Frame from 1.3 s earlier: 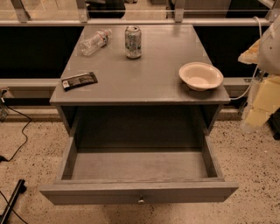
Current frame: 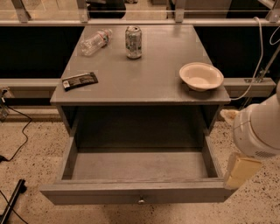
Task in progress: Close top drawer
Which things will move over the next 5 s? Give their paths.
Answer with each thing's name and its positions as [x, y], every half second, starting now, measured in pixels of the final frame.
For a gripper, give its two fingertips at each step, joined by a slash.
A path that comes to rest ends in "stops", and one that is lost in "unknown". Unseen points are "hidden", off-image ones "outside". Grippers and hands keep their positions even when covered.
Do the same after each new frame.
gray wooden drawer with metal knob: [140, 154] [140, 154] [140, 154] [140, 154] [140, 154] [140, 154] [140, 154] [140, 154] [140, 154] [140, 148] [140, 140]
robot gripper with yellow fingers: [221, 112]/[227, 187] [221, 121]/[227, 189] [218, 145]/[223, 189] [212, 169]/[216, 190] [205, 179]/[208, 196] [198, 190]/[199, 202] [194, 195]/[195, 205] [192, 196]/[192, 206] [185, 195]/[186, 205] [181, 186]/[181, 196] [176, 175]/[176, 184]

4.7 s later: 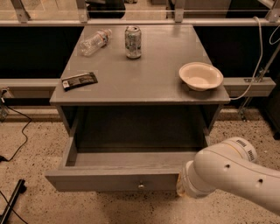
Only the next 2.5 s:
gray wooden drawer with metal knob: [140, 146] [140, 138] [140, 130] [140, 125] [140, 120] [140, 118]
robot gripper with yellow fingers: [179, 183]/[179, 193] [175, 170]/[174, 179] [169, 160]/[168, 168] [165, 152]/[165, 160] [163, 144]/[162, 152] [164, 141]/[163, 149]

